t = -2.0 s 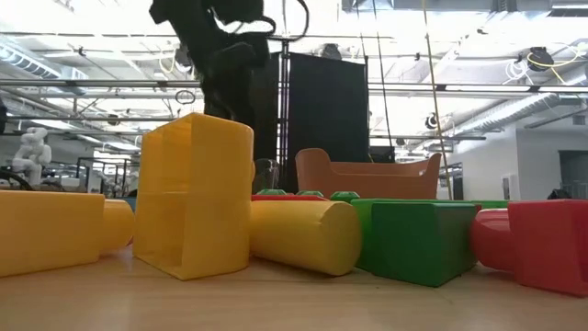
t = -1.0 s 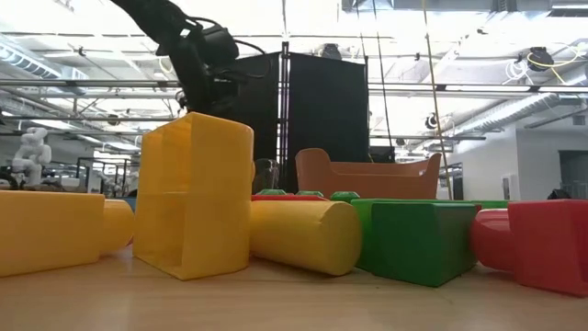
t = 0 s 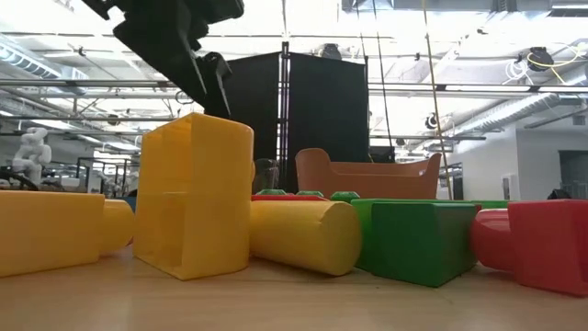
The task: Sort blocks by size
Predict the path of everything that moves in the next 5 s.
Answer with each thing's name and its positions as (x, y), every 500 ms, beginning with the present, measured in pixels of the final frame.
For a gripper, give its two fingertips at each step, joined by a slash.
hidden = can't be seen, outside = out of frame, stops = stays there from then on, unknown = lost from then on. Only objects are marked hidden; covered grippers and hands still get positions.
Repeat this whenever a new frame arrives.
robot's left gripper: (232, 110)/(210, 89) (239, 114)/(216, 85) (236, 158)/(218, 144) (231, 171)/(213, 162) (225, 160)/(218, 152) (266, 61)/(266, 58) (211, 111)/(203, 104) (218, 173)/(192, 166) (212, 237)/(186, 241) (206, 187)/(193, 181) (306, 92)/(312, 93)

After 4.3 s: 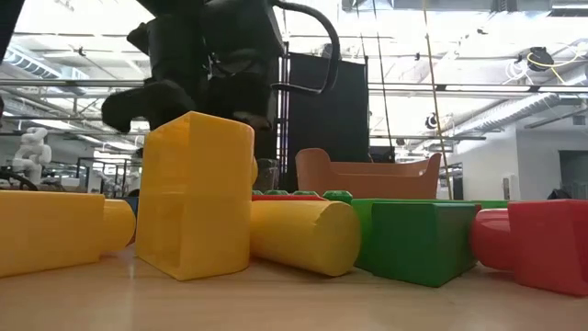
long green studded block: (293, 207) (293, 207) (293, 207) (293, 207) (293, 207) (296, 203) (299, 198) (302, 192) (316, 173) (334, 150) (335, 175)
robot's left gripper: (212, 220)/(199, 219) (266, 114)/(264, 114) (321, 104)/(330, 101) (321, 120)/(339, 116) (324, 103)/(312, 79) (328, 157)/(294, 150) (314, 236)/(281, 241) (315, 218)/(308, 217) (339, 99)/(341, 99) (328, 119)/(337, 119) (338, 98)/(351, 88)

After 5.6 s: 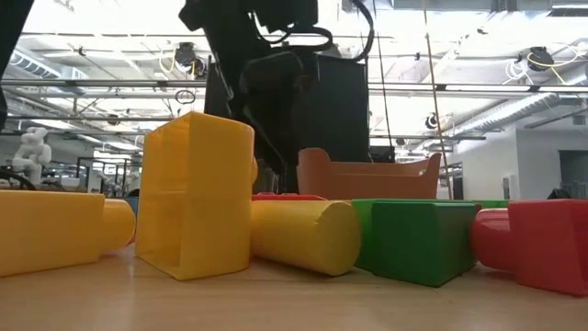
robot's left gripper: (282, 162)/(296, 154) (294, 182)/(312, 182) (295, 216)/(314, 231) (304, 206)/(325, 216) (318, 217)/(330, 220) (348, 136)/(360, 135) (342, 125)/(356, 122) (378, 112)/(388, 98) (404, 164)/(390, 157) (398, 197)/(390, 203) (386, 225)/(384, 229)

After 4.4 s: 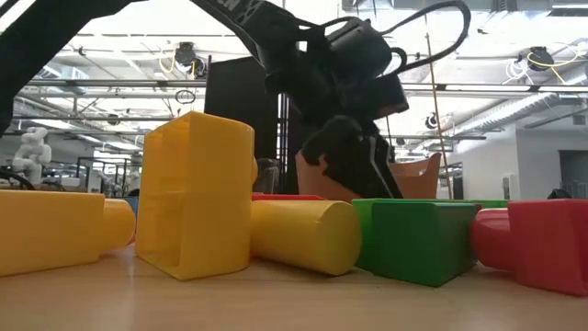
small yellow block: hidden hidden hidden (374, 128) (350, 163) (345, 170) stops
robot's left gripper: (401, 195)/(392, 202) (386, 225)/(383, 230) (385, 194)/(391, 193) (369, 123)/(384, 124) (345, 132)/(365, 134) (364, 105)/(375, 92) (317, 110)/(315, 92) (312, 113)/(309, 92) (305, 118)/(304, 98) (322, 114)/(316, 81) (403, 104)/(393, 95)
robot's right gripper: outside outside outside outside outside (514, 63)/(513, 63) (552, 193)/(552, 194) (553, 250)/(554, 250) (386, 194)/(386, 194) (416, 54)/(416, 54) (444, 0)/(444, 0)

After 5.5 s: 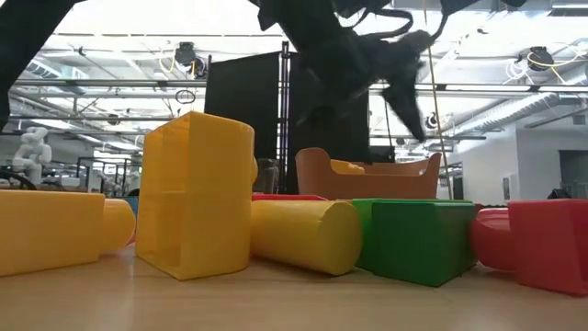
small green block: hidden hidden hidden (394, 150) (348, 138) (350, 170) stops
robot's left gripper: (371, 153)/(420, 132) (368, 224)/(431, 214) (385, 233)/(416, 229) (393, 136)/(415, 127) (349, 132)/(362, 130) (348, 138)/(354, 136) (344, 140)/(305, 140) (347, 180)/(302, 190) (334, 220)/(296, 228) (324, 218)/(313, 221) (365, 143)/(361, 147)
robot's right gripper: (444, 15)/(444, 15) (453, 7)/(453, 7) outside outside stops

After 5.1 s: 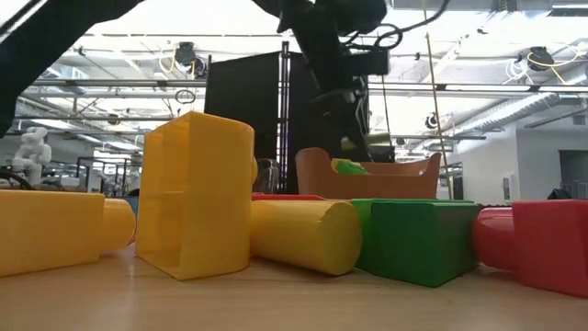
pale yellow two-stud block: (364, 141) (345, 129) (358, 173) hidden hidden hidden hidden hidden hidden hidden hidden
small red block: hidden hidden hidden hidden hidden hidden hidden hidden hidden (348, 129) (368, 164)
robot's left gripper: (364, 131)/(362, 135) (342, 121)/(346, 123) (331, 130)/(337, 131) (295, 95)/(295, 90) (259, 95)/(265, 92) (258, 167)/(266, 172) (249, 203)/(254, 211) (250, 211)/(256, 212) (343, 91)/(352, 87) (354, 119)/(363, 116) (345, 95)/(364, 82)
robot's right gripper: outside outside outside outside (448, 0)/(449, 1) (450, 1)/(450, 1) (453, 5)/(453, 5) stops

